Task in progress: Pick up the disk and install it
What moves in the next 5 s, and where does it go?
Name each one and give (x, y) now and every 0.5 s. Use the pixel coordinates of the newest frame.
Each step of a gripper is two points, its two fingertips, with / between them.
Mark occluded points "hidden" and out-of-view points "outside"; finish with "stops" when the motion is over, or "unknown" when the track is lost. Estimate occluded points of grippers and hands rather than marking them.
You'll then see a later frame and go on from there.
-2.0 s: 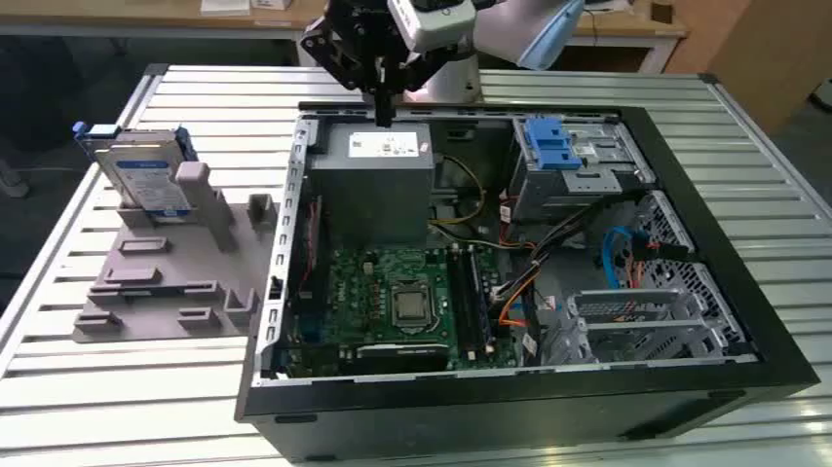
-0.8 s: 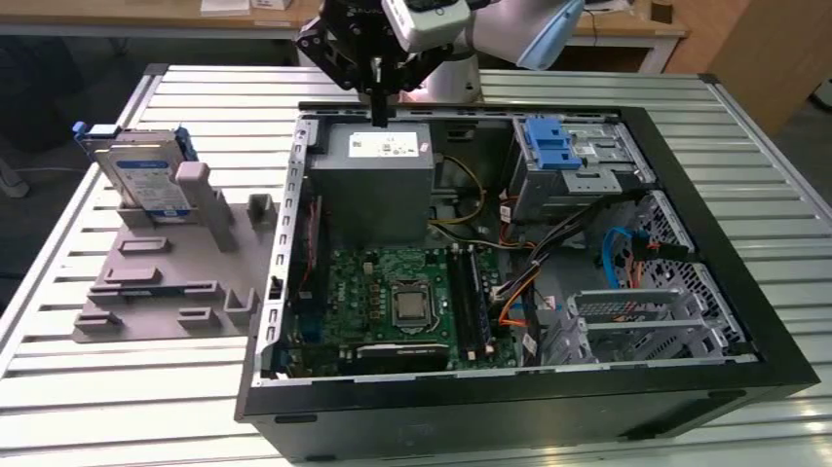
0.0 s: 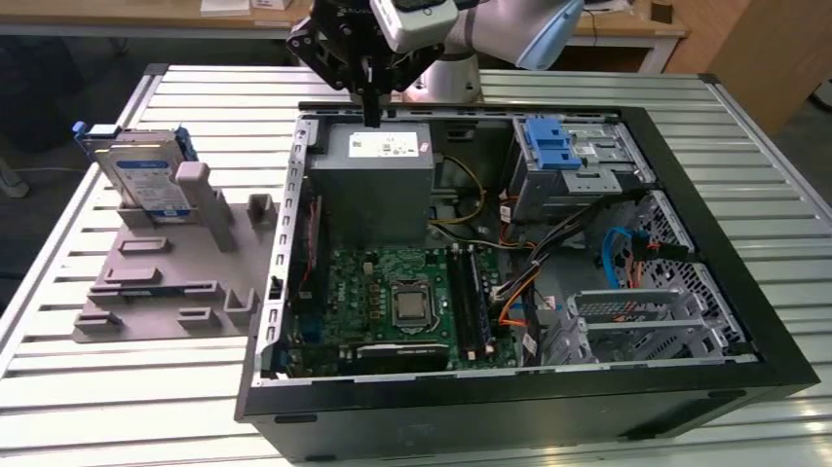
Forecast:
gripper: (372, 125)/(372, 125) (368, 125)/(367, 125) (363, 125)/(363, 125) (359, 125)/(358, 125) (354, 125)/(353, 125) (348, 125)/(347, 125) (342, 125)/(341, 125) (335, 125)/(335, 125) (328, 125)/(328, 125) (319, 124)/(319, 124) (311, 124)/(310, 124)

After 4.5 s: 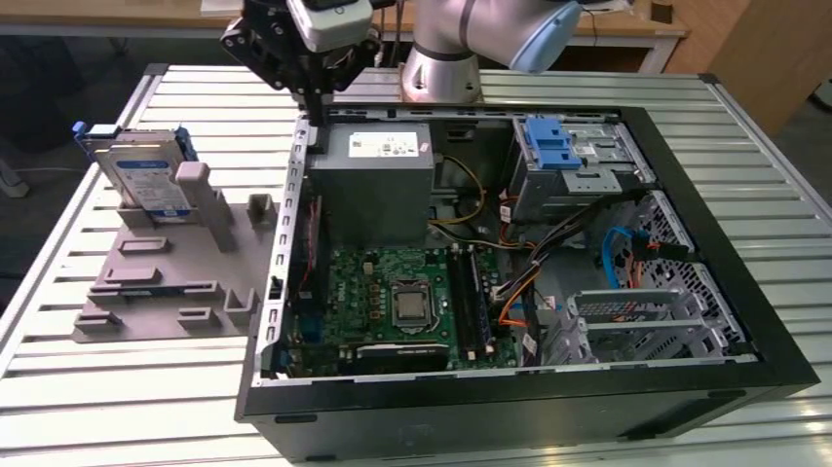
gripper: (319, 124)/(319, 124) (311, 124)/(310, 124) (304, 123)/(303, 123) (296, 123)/(295, 123) (288, 122)/(288, 122) (281, 121)/(281, 121) (274, 121)/(273, 121) (268, 120)/(268, 120) (263, 120)/(262, 120) (257, 119)/(257, 119) (252, 119)/(251, 119)

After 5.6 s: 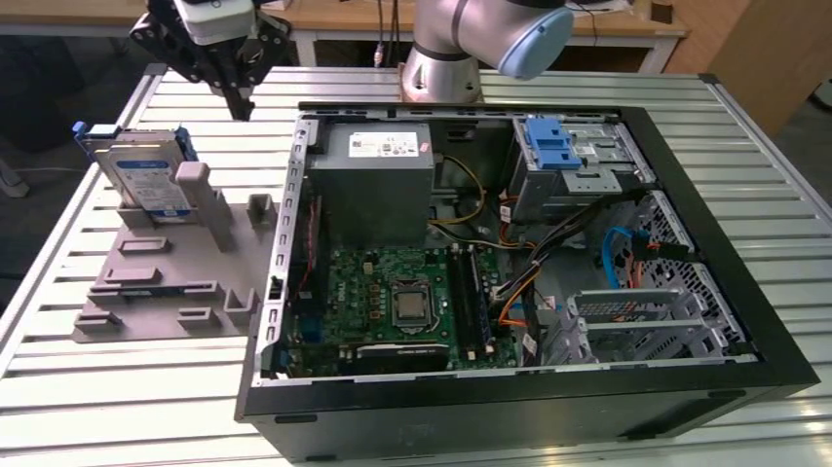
gripper: (245, 118)/(244, 118) (239, 117)/(238, 117) (233, 116)/(232, 116) (227, 116)/(227, 116) (222, 115)/(222, 115) (217, 115)/(217, 115) (212, 115)/(212, 114) (207, 114)/(207, 114) (202, 113)/(202, 113) (198, 112)/(197, 112) (193, 111)/(193, 111)

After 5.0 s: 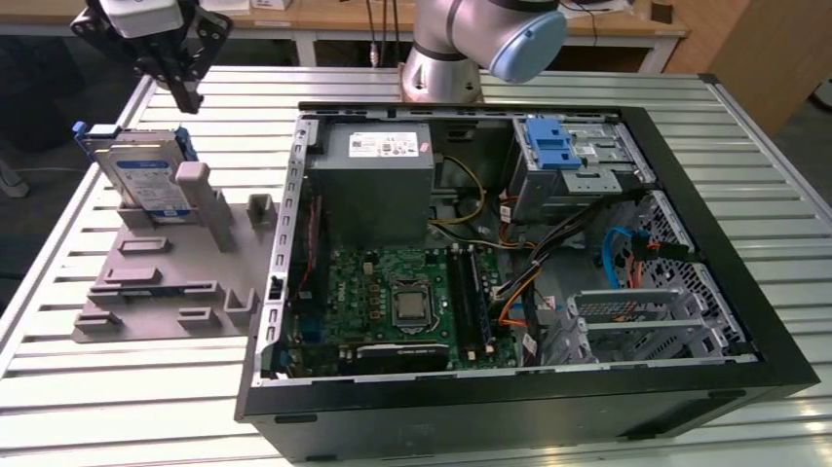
gripper: (193, 111)/(193, 111) (189, 111)/(188, 111) (184, 110)/(184, 110) (180, 109)/(179, 109) (175, 109)/(175, 109) (171, 108)/(170, 108) (168, 108)/(167, 108) (165, 110)/(165, 110) (163, 110)/(163, 110) (159, 110)/(158, 110) (153, 109)/(153, 109)

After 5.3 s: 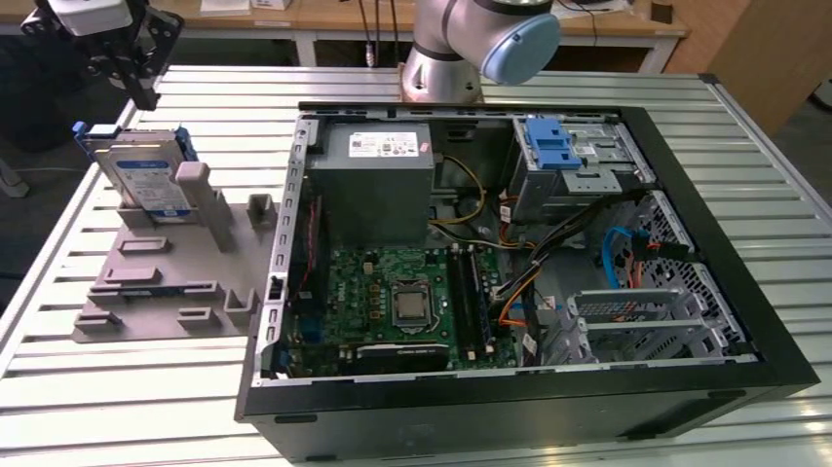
gripper: (151, 109)/(150, 109) (148, 107)/(147, 107) (144, 106)/(143, 106) (140, 106)/(140, 106) (137, 105)/(136, 105) (132, 104)/(132, 104) (128, 104)/(127, 104) (122, 105)/(122, 105) (116, 105)/(115, 105) (110, 107)/(109, 107) (105, 110)/(104, 110)

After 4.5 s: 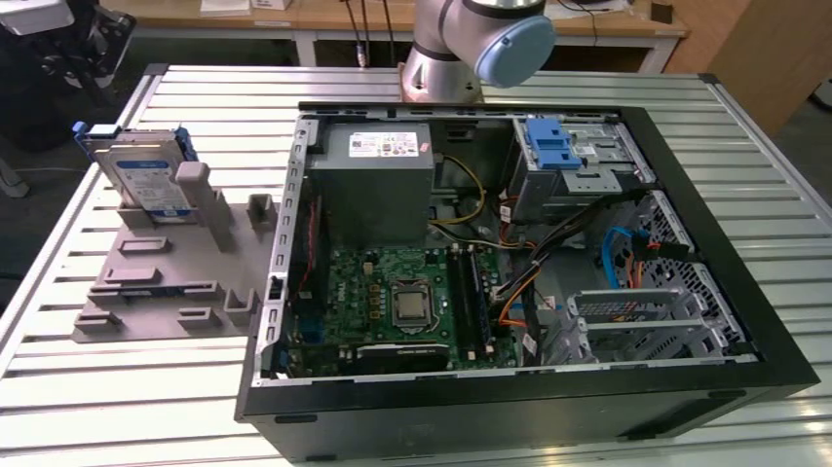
gripper: (110, 107)/(109, 107) (105, 110)/(104, 110) (102, 112)/(101, 112) (99, 112)/(98, 112) stops

